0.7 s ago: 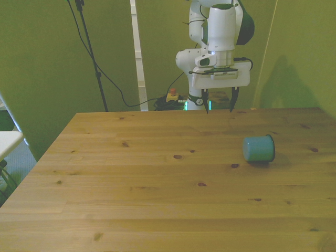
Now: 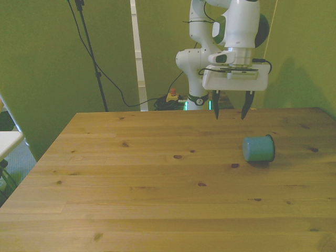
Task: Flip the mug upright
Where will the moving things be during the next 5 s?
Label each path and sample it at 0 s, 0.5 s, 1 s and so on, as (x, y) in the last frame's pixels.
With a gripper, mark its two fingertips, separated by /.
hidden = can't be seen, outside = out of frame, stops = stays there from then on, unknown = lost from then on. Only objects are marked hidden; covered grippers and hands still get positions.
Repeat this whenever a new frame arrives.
teal enamel mug: (259, 149) (259, 149) (259, 149) (259, 149) (259, 149) (259, 149) (259, 149) (261, 149) (263, 148) (259, 141) (256, 128)
gripper: (219, 118)/(243, 119) (242, 126)/(267, 128) (249, 123)/(272, 129) (253, 130)/(274, 140) (245, 130)/(264, 144) (245, 130)/(262, 146) (246, 131)/(262, 147) (246, 137)/(256, 148) (250, 140)/(256, 145) (252, 128)/(252, 128) (246, 119)/(246, 119)

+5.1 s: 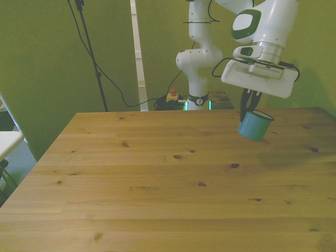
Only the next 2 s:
teal enamel mug: (255, 125) (249, 133) (242, 140) (239, 145) (240, 145)
gripper: (242, 120)/(242, 120) (229, 134)/(229, 134) (225, 140)/(225, 140) (226, 143)/(226, 143) (225, 142)/(230, 143)

